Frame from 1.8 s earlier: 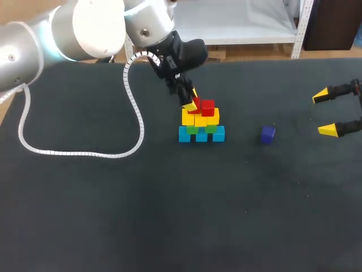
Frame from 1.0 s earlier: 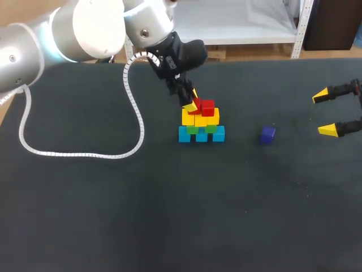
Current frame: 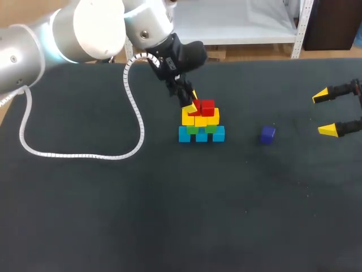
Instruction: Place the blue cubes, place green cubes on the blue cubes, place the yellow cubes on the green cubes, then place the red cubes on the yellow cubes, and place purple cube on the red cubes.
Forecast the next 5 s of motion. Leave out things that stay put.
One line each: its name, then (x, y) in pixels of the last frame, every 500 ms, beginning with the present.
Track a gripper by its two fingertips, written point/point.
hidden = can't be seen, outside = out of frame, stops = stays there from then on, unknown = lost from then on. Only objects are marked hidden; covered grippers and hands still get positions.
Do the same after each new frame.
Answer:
robot's left gripper: (194, 103)/(193, 110) (195, 102)/(194, 110) (196, 101)/(194, 111) (191, 83)/(188, 106) (149, 94)/(141, 118) (124, 94)/(116, 121) (121, 95)/(115, 124) stops
robot's right gripper: (318, 129)/(314, 101) (318, 129)/(314, 101) (318, 129)/(314, 101) (318, 129)/(314, 101) (318, 129)/(314, 101) (318, 129)/(314, 101) (319, 129)/(315, 101) (300, 137)/(289, 105) (286, 141)/(264, 115) (289, 137)/(257, 122) (282, 139)/(251, 125)

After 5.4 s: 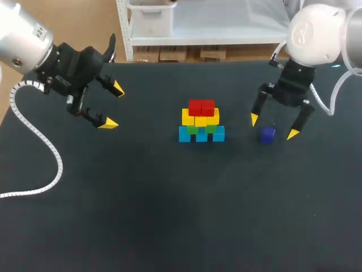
purple cube: (268, 135) (268, 135) (267, 130) (270, 113) (278, 98) (274, 94) (257, 85) (239, 81) (221, 82) (211, 87) (203, 91)
robot's right gripper: (285, 137)/(254, 124) (281, 135)/(256, 127) (272, 134)/(262, 129) (276, 112)/(268, 105) (282, 100)/(278, 92) (282, 102)/(279, 94) (262, 84)/(260, 77) (242, 82)/(242, 74) (224, 86)/(224, 77) (212, 89)/(212, 80) (207, 95)/(207, 86)

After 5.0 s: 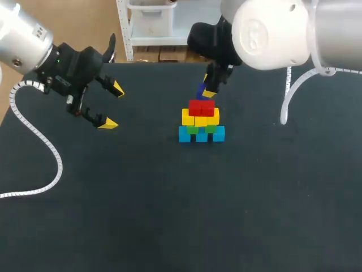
purple cube: (203, 91) (203, 97) (203, 100) stops
robot's right gripper: (207, 95)/(207, 86) (207, 101)/(207, 92) (207, 103)/(207, 94) (206, 102)/(206, 94) (207, 102)/(207, 93) (208, 102)/(208, 93) (207, 104)/(208, 92) (211, 103)/(212, 79) (225, 101)/(225, 83) (220, 101)/(220, 101) (215, 99)/(215, 99)

